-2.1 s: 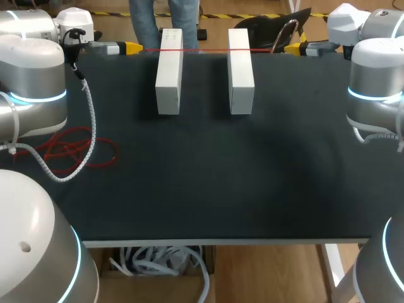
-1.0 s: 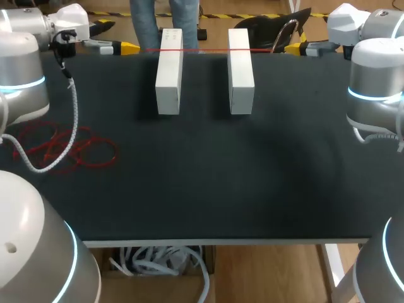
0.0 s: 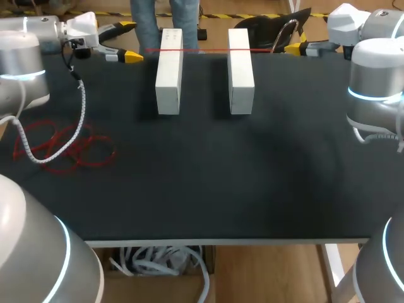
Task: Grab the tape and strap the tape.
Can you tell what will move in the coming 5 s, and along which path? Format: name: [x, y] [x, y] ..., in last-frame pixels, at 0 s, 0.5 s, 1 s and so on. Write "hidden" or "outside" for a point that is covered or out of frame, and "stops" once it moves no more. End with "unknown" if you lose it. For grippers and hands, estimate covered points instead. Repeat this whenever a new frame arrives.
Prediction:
robot's left gripper: [139, 40] [141, 45] [138, 46] [141, 47] [143, 48] stops

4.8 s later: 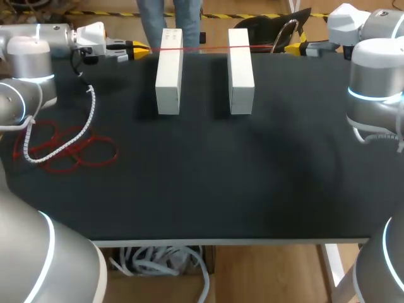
red zip tie: [210, 48] [212, 50] [214, 53] [215, 49] [216, 44] [216, 42] [222, 46] [232, 35] [236, 32] [238, 27] [238, 23]
robot's left gripper: [144, 49] [146, 48] [150, 40] [151, 25] [146, 15] [140, 10] [142, 17] [158, 23] [161, 27] stops

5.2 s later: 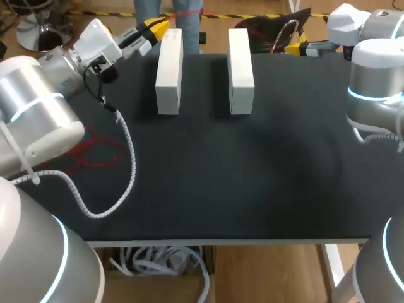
red zip tie: [239, 21] [238, 20] [238, 18] [238, 16] [239, 15] [239, 13] [239, 17] stops
robot's right gripper: [306, 33] [306, 33] [306, 33] [306, 33] [306, 33] [308, 38] [321, 58] [327, 69] [324, 71] stops

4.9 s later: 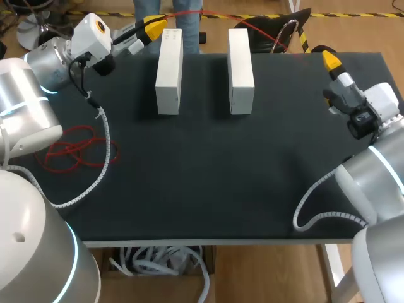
robot's right gripper: [324, 74] [313, 77] [307, 67] [295, 61] [295, 52] [293, 50] [291, 49] [293, 47] [297, 42] [304, 39] [301, 38]

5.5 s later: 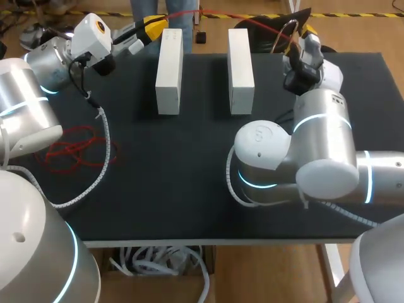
red zip tie: [241, 17] [242, 16] [243, 15] [244, 15] [245, 12] [249, 7] [252, 1] [249, 0] [246, 4] [246, 14] [246, 25]
robot's left gripper: [160, 21] [160, 21] [160, 21] [160, 21] [159, 20] [163, 5] outside outside outside stops

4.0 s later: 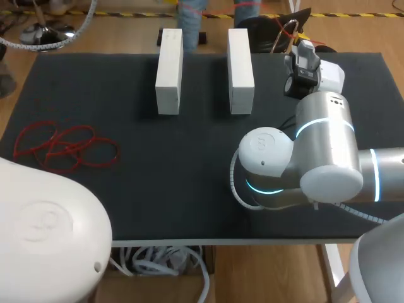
red zip tie: [246, 4] [246, 14] [246, 25] [245, 34] [240, 39] [236, 42] [233, 44] [231, 47] [230, 47] [228, 49] [232, 44]
robot's right gripper: [299, 40] [299, 40] [303, 34] [311, 17] outside outside outside outside outside outside outside

